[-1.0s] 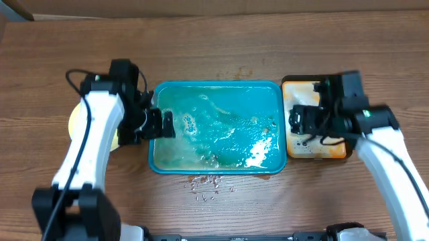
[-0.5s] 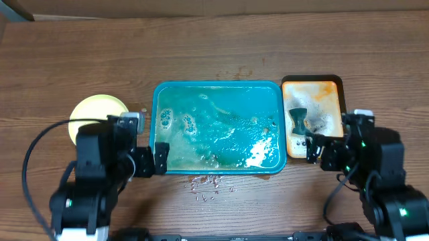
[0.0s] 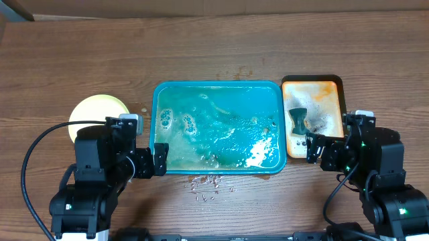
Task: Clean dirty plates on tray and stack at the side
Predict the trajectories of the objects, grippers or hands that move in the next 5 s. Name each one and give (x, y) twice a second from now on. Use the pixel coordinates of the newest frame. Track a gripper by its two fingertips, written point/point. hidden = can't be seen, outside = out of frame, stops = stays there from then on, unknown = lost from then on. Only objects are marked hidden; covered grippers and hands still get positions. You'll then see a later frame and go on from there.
robot's left gripper: (129, 145)/(165, 145) (130, 145)/(166, 145) (132, 145)/(167, 145) (134, 145)/(168, 145) (136, 146)/(170, 145) (139, 148)/(171, 147) (140, 150)/(172, 148) (126, 125)/(162, 126) (120, 136)/(158, 138) (119, 132)/(158, 136) (126, 139)/(162, 143)
robot's right gripper: (308, 136)/(343, 138) (309, 138)/(345, 141) (314, 137)/(350, 136) (316, 132)/(350, 128) (312, 136)/(348, 134) stops

